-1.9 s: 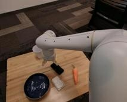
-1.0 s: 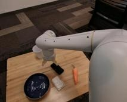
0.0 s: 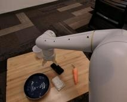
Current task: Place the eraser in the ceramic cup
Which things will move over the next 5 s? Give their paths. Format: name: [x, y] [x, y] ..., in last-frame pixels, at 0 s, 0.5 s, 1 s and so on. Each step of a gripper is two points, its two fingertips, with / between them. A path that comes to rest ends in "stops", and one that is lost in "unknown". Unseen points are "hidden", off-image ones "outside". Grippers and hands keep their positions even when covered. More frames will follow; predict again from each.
robot's right gripper: [44, 67]/[57, 66] [44, 67]/[57, 66] [44, 67]/[57, 66] [44, 67]/[57, 66] [44, 67]/[57, 66] [47, 66]/[58, 62] [49, 69]/[57, 60] [50, 70]/[56, 60] [51, 69]/[57, 60] [48, 71]/[53, 62] [49, 71]/[55, 63]

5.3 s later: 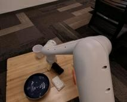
black eraser: [57, 68] [59, 64] [56, 54] [50, 47] [48, 44] [40, 44] [33, 45] [32, 46] [33, 46] [34, 47] [34, 47]
robot's right gripper: [50, 69]/[54, 65] [53, 62]/[54, 61] [49, 52]/[50, 51] [44, 48]/[44, 48] [40, 45]/[40, 44] [31, 45]/[31, 44] [22, 46]/[22, 46] [23, 47]/[23, 46] [25, 46]/[25, 45] [26, 46]/[26, 45] [26, 47]/[26, 47]

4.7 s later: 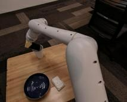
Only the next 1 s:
robot's right gripper: [26, 47]/[26, 46] [26, 48]/[26, 46] [25, 53]/[27, 42]

